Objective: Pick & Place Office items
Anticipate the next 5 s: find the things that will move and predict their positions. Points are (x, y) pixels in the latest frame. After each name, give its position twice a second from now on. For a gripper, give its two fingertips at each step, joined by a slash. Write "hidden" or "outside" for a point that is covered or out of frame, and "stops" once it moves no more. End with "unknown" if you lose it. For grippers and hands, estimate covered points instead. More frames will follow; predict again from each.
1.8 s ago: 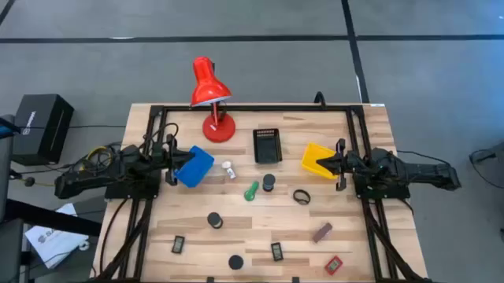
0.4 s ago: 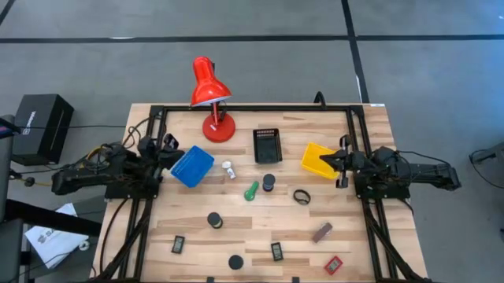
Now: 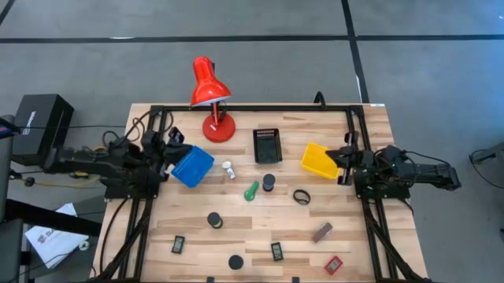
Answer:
robot's left gripper: (194, 147)/(194, 147) (208, 161)/(208, 161) (217, 191)/(217, 192) (222, 203)/(223, 213) (216, 199)/(219, 212) (172, 223)/(180, 230) (168, 234)/(177, 238) (172, 248)/(181, 252) (166, 249)/(177, 252) (168, 248)/(179, 250) (170, 246)/(179, 248)
robot's right gripper: (326, 151)/(326, 151) (326, 151)/(326, 151) (326, 152)/(326, 152) (326, 152)/(326, 152) (325, 152)/(325, 152) (325, 152)/(325, 152) (325, 152)/(325, 152) (325, 152)/(325, 152) (325, 152)/(325, 152) (325, 152)/(325, 152) (328, 139)/(328, 139)

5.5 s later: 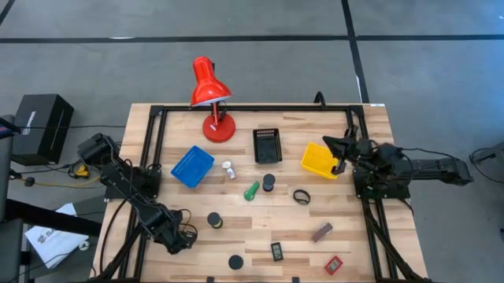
robot's left gripper: (171, 245)/(180, 246) (181, 222)/(188, 224) (197, 173)/(203, 176) (194, 158)/(200, 163) (187, 161)/(192, 166) (188, 159)/(197, 167) (209, 146)/(216, 153) (213, 143)/(219, 150) stops
robot's right gripper: (322, 137)/(322, 137) (313, 136)/(313, 135) (293, 140)/(293, 140) (274, 146)/(274, 146) (270, 148)/(270, 147) (270, 148)/(270, 148) (266, 167)/(267, 159) (268, 180)/(267, 167) (269, 185)/(267, 171) (268, 185)/(267, 171) (259, 185)/(258, 172)

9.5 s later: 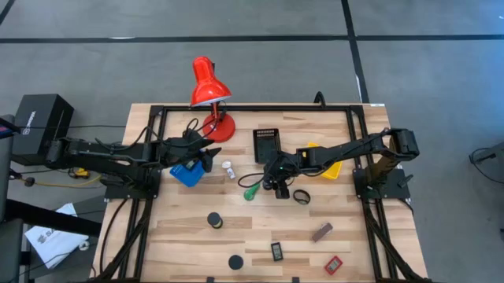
dark blue jar with black lid: (269, 182) (269, 182) (269, 182) (269, 182) (269, 182) (268, 182) (265, 180) (264, 178) (264, 160) (264, 151) (263, 142)
robot's left gripper: (215, 141)/(221, 148) (215, 141)/(221, 148) (215, 141)/(221, 148) (215, 141)/(221, 148) (215, 141)/(221, 148) (220, 150)/(224, 160) stops
robot's right gripper: (266, 186)/(265, 174) (266, 187)/(265, 175) (267, 187)/(265, 176) (267, 188)/(266, 176) (267, 188)/(266, 177) (267, 187)/(266, 177) (262, 185)/(261, 174) (262, 181)/(261, 171) (262, 162)/(263, 152) (264, 142)/(266, 133) (263, 138)/(265, 129)

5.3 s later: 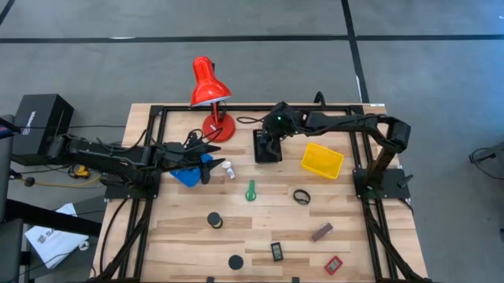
robot's right gripper: (262, 138)/(264, 129) (259, 136)/(261, 127) (257, 136)/(260, 127) (257, 139)/(260, 130) (257, 139)/(259, 130) (256, 142)/(260, 127) (261, 137)/(263, 122) (278, 148)/(279, 133) (293, 186)/(292, 168) (299, 202)/(301, 186) (293, 204)/(302, 191)

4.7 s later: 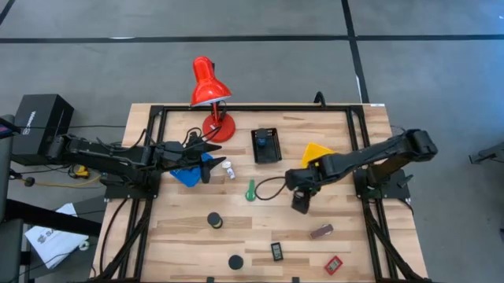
robot's right gripper: (295, 204)/(301, 189) (294, 205)/(301, 193) (295, 204)/(300, 194) (301, 202)/(302, 196) (306, 203)/(304, 195) (309, 206)/(304, 195) (313, 205)/(307, 194) (316, 205)/(311, 194) (309, 202)/(306, 195) (308, 198)/(307, 195) (308, 182)/(307, 178)

